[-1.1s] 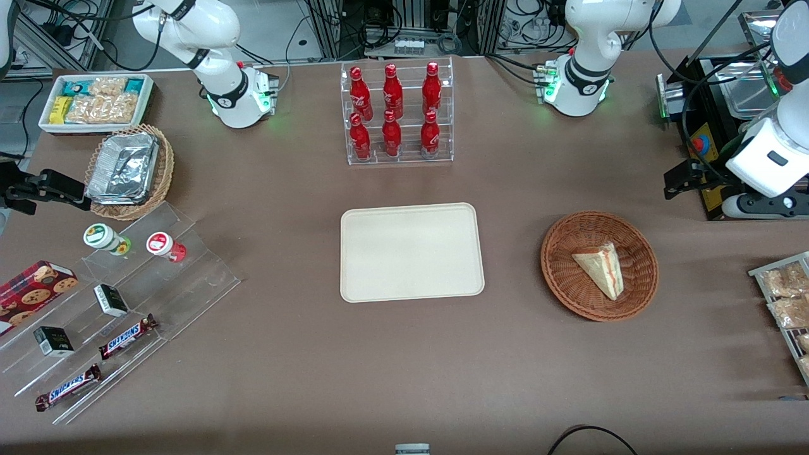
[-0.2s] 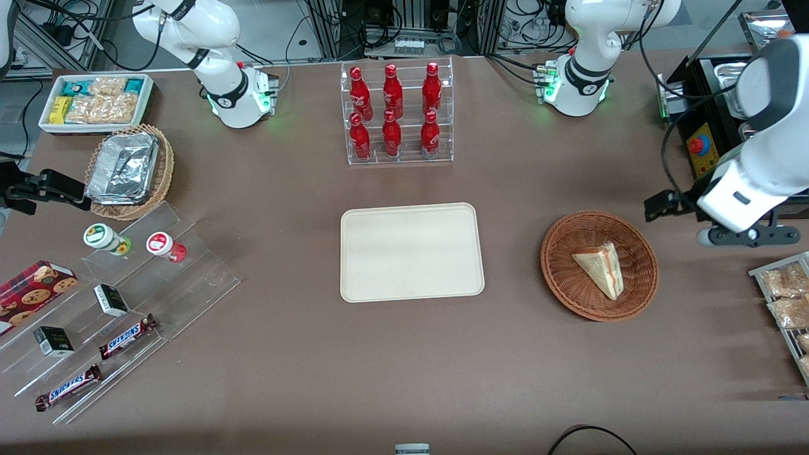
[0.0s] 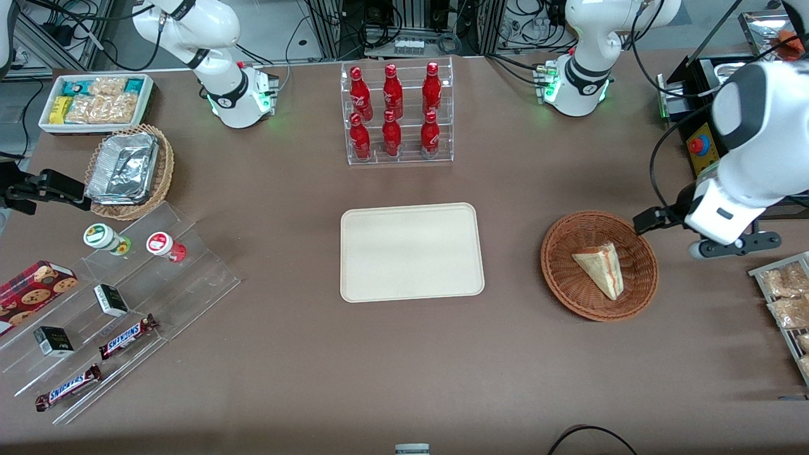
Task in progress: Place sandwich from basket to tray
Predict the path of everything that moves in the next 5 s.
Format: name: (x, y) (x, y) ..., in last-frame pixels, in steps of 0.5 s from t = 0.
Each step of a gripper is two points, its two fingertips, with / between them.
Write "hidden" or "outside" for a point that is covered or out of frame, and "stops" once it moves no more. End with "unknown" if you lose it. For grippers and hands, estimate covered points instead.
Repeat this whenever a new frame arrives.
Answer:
triangular sandwich: (602, 269) (602, 269) (602, 269) (602, 269) (602, 269) (602, 269) (607, 270) (605, 270) (565, 264) (491, 252) (430, 246)
gripper: (637, 232)/(679, 225) (613, 243)/(647, 226) (601, 243)/(631, 226) (594, 255)/(622, 238) (591, 260)/(618, 242) (594, 263)/(613, 249) (604, 261)/(611, 256) (608, 258)/(613, 255) (564, 241)/(571, 239) (482, 221)/(489, 220) (428, 224)/(434, 224)

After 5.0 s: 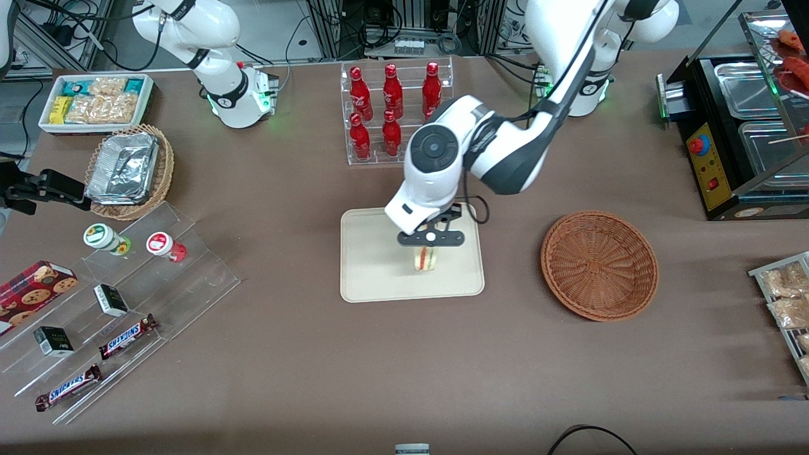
triangular sandwich: (425, 245) (414, 249) stops
gripper: (426, 224)/(431, 224) (416, 232)/(421, 232) (410, 236)/(415, 236) (407, 233)/(412, 233) (401, 233)/(418, 232) (392, 232)/(428, 228) (439, 222)/(479, 212) (522, 207)/(567, 193) (584, 208)/(633, 196) (662, 184)/(714, 178) (675, 175)/(728, 171)

